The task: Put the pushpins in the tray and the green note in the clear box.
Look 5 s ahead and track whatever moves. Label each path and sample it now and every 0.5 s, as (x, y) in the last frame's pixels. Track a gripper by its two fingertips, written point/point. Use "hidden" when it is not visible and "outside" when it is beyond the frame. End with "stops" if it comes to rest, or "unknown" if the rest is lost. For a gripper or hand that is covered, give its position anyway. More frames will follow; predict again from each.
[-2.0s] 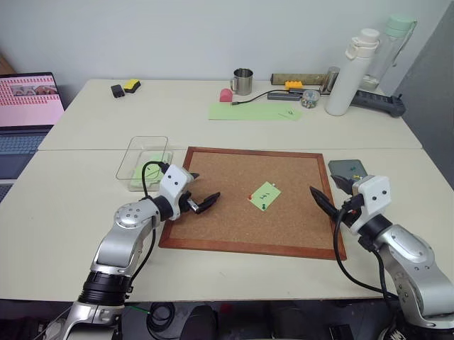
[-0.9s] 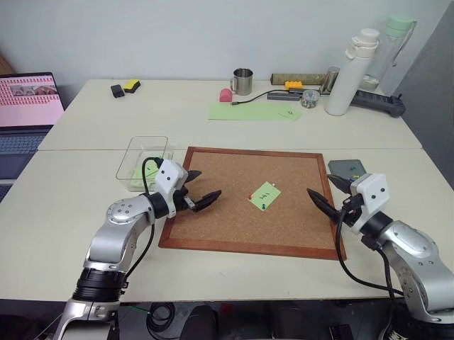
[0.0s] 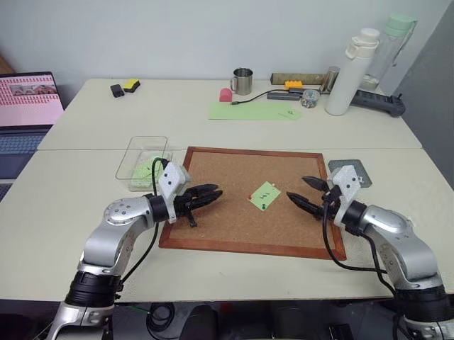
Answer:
white pushpin: (274, 185) (274, 185) (274, 185) hidden hidden hidden hidden hidden hidden (339, 169) (339, 169)
left gripper: (219, 186)/(223, 191) (230, 200)/(232, 203) (236, 205)/(238, 207) stops
right gripper: (287, 192)/(302, 178) (273, 188)/(288, 176) (265, 187)/(276, 178) (266, 184)/(270, 181) (267, 179)/(270, 177) (285, 160)/(288, 157) (340, 169)/(343, 166) (333, 164)/(352, 161) (297, 167)/(317, 157) (256, 204)/(270, 188) (256, 207)/(264, 196)

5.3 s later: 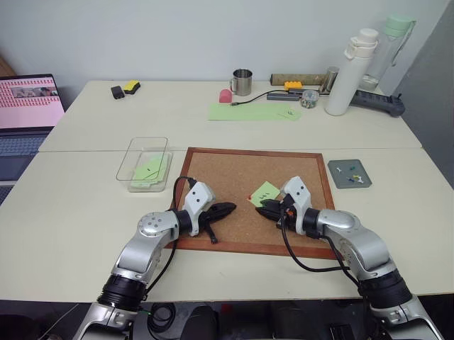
green pushpin: (264, 206) hidden hidden hidden hidden hidden (348, 173) stops
green paper note: (265, 195) (266, 197) (266, 198) (266, 199) (266, 199) (266, 199) (266, 199) (266, 199) (266, 199) (265, 199) (272, 186)
right gripper: (255, 208)/(260, 201) (256, 201)/(259, 197) (257, 193)/(259, 190) (298, 169)/(301, 167) (338, 163)/(341, 162) (341, 169)/(355, 166) (299, 175)/(318, 164) (256, 193)/(272, 176) (242, 199)/(252, 187) (242, 196)/(246, 191) (250, 179)/(252, 176)

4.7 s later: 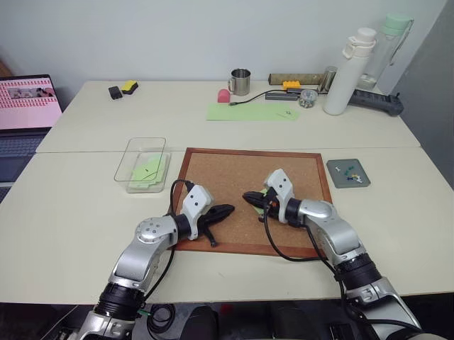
green paper note: (265, 200) (277, 177) (282, 167) (276, 167) (268, 164) (258, 162) (252, 162) (249, 161) (248, 159) (302, 178) (295, 186)
left gripper: (233, 206)/(235, 208) (233, 204)/(236, 208) (239, 183)/(253, 193) (230, 177)/(246, 183) (241, 167)/(256, 172) (248, 163)/(262, 168) (253, 163)/(260, 165) (253, 161)/(256, 163) (249, 159)/(251, 161) (301, 176)/(304, 180) (295, 183)/(298, 187)
right gripper: (242, 195)/(244, 193) (255, 168)/(258, 165) (260, 157)/(263, 155) (256, 154)/(258, 152) (252, 145)/(255, 142) (243, 141)/(246, 138) (238, 140)/(241, 137) (249, 135)/(251, 132) (268, 127)/(270, 124) (342, 166)/(345, 164) (338, 166)/(347, 163)

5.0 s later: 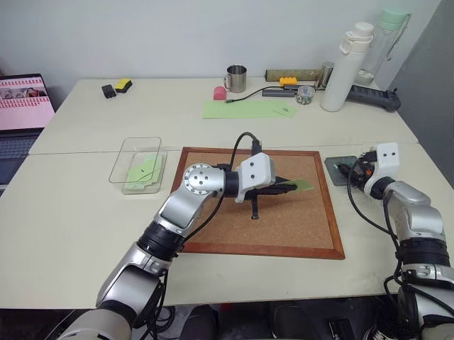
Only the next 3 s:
green paper note: (295, 186) (297, 185) (297, 184) (274, 168) (189, 118) (142, 158) (147, 169)
left gripper: (295, 183)/(298, 187) (297, 183)/(300, 187) (297, 183)/(299, 186) (274, 166)/(277, 170) (189, 120)/(192, 121) (141, 145)/(145, 147) (128, 147)/(154, 144)
right gripper: (338, 166)/(347, 163) (337, 167)/(352, 162) (337, 170)/(357, 164) (332, 166)/(351, 158) (299, 157)/(318, 135) (271, 161)/(285, 132) (277, 164)/(291, 137)

